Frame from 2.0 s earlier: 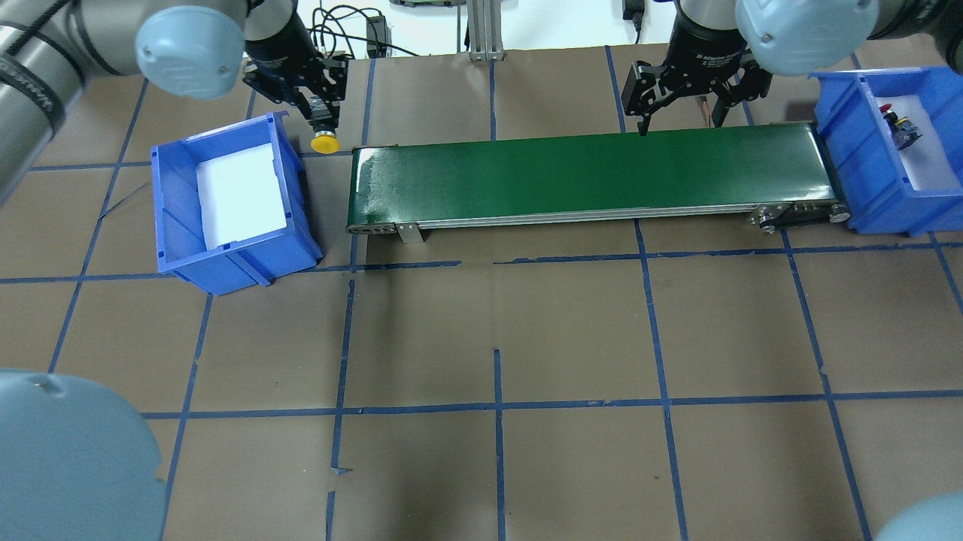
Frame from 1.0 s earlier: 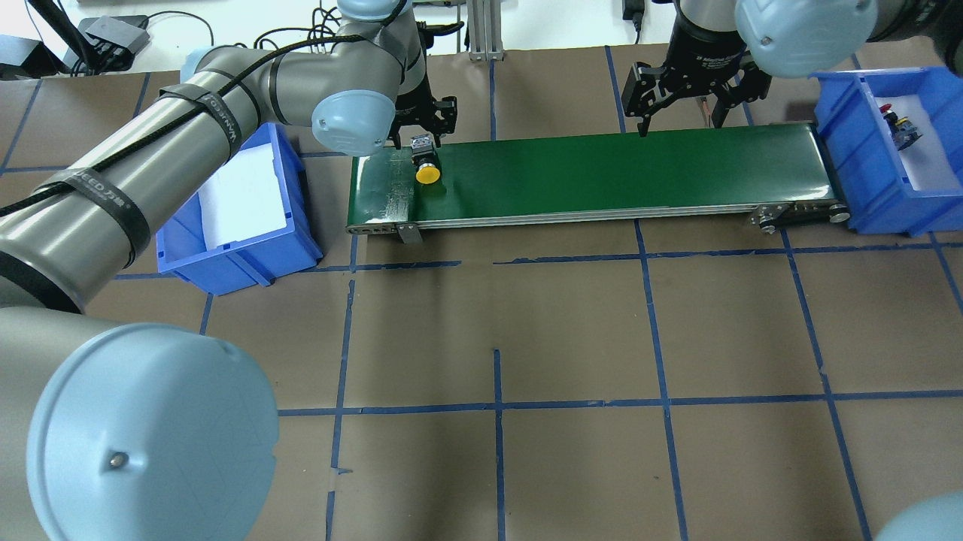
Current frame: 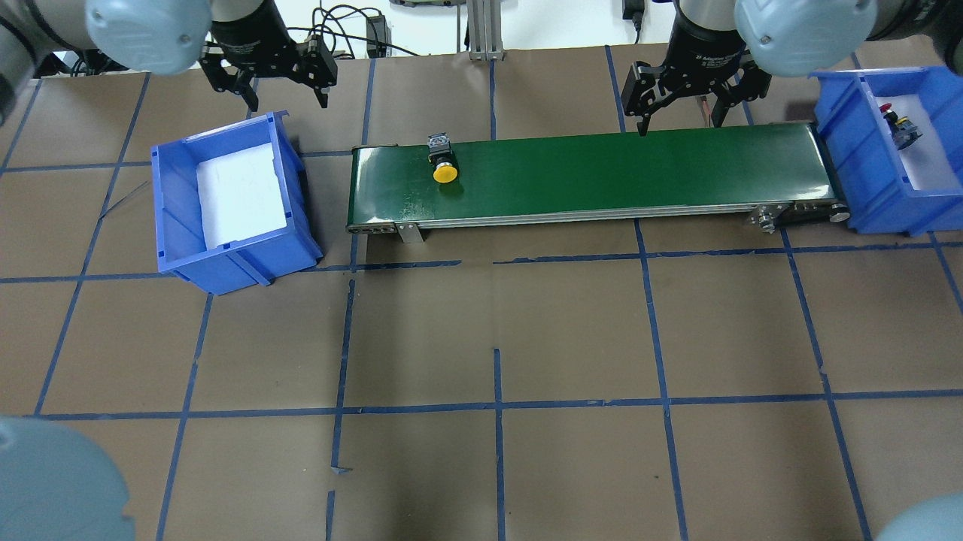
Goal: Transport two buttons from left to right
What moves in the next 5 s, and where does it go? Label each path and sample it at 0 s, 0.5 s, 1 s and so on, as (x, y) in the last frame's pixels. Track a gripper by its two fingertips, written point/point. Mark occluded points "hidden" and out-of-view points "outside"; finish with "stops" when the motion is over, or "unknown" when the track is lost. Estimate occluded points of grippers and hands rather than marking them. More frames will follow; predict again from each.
yellow push button: (442, 161) (451, 159) (460, 159) (470, 158) (478, 158) (487, 158) (495, 158) (504, 157) (512, 156) (518, 156) (530, 156)
robot's left gripper: (246, 108)/(312, 104) (184, 143)/(260, 140) (175, 165)/(251, 162) (164, 168)/(242, 160) (167, 168)/(243, 160) (170, 164)/(246, 156) (181, 170)/(256, 161) stops
robot's right gripper: (645, 130)/(714, 122) (654, 123)/(727, 114) (658, 116)/(734, 107) (653, 119)/(728, 109) (648, 120)/(723, 111) (636, 121)/(707, 113) (567, 124)/(627, 117) (520, 118)/(575, 112) (502, 129)/(555, 123) (501, 138)/(552, 131) (503, 137)/(553, 134)

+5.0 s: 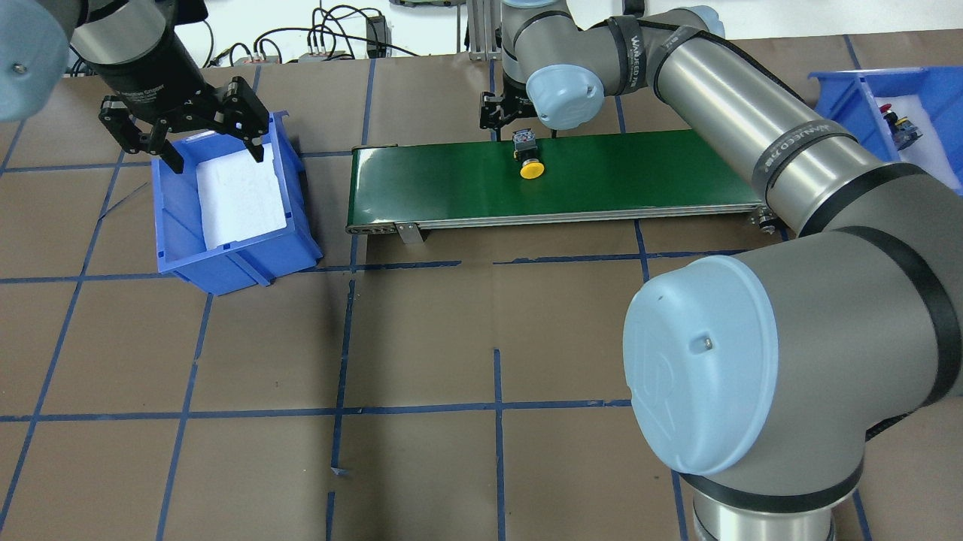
yellow push button: (528, 156) (561, 146) (594, 136) (701, 112) (851, 104) (924, 110) (943, 121) (942, 136) (937, 144) (929, 142) (924, 141)
robot's right gripper: (503, 137)/(553, 134) (516, 135)/(552, 133) (559, 124)/(579, 122) (676, 96)/(697, 90) (815, 88)/(835, 80) (893, 96)/(911, 87) (926, 111)/(945, 102) (914, 127)/(932, 119) (901, 131)/(918, 123) (894, 128)/(911, 120) (882, 128)/(899, 119)

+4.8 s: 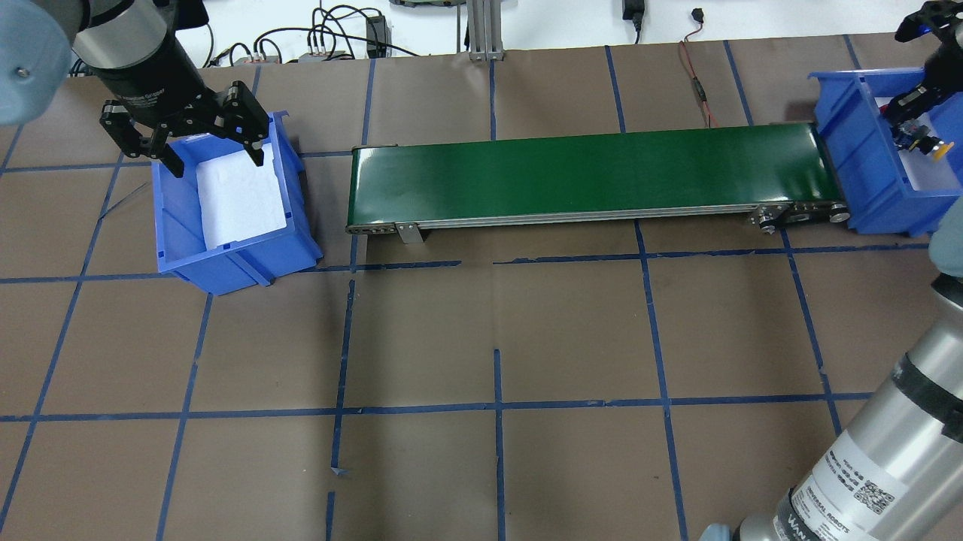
yellow push button: (925, 141) (923, 140) (921, 142) (923, 152) (925, 161) (922, 169) stops
robot's right gripper: (887, 127)/(903, 119) (880, 128)/(896, 120) (884, 125)/(901, 116) (891, 129)/(908, 121) (895, 133)/(909, 126) (891, 140)/(905, 134) (894, 126)/(938, 106) (915, 101)/(961, 78) (838, 70)/(886, 45) (694, 54)/(753, 41) (659, 79)/(728, 67)

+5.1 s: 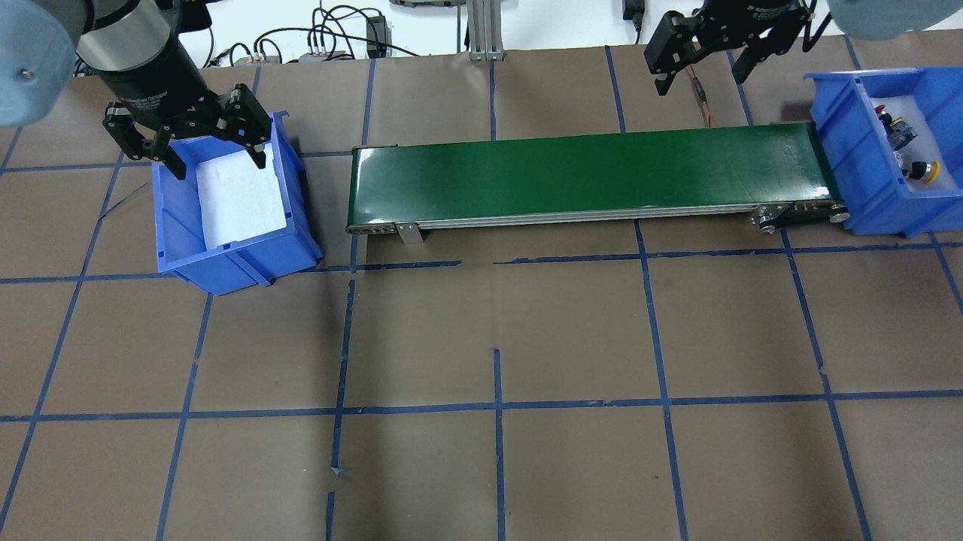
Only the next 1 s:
robot's right gripper: (662, 89)/(733, 78) (679, 123)/(757, 114) (688, 139)/(768, 130)

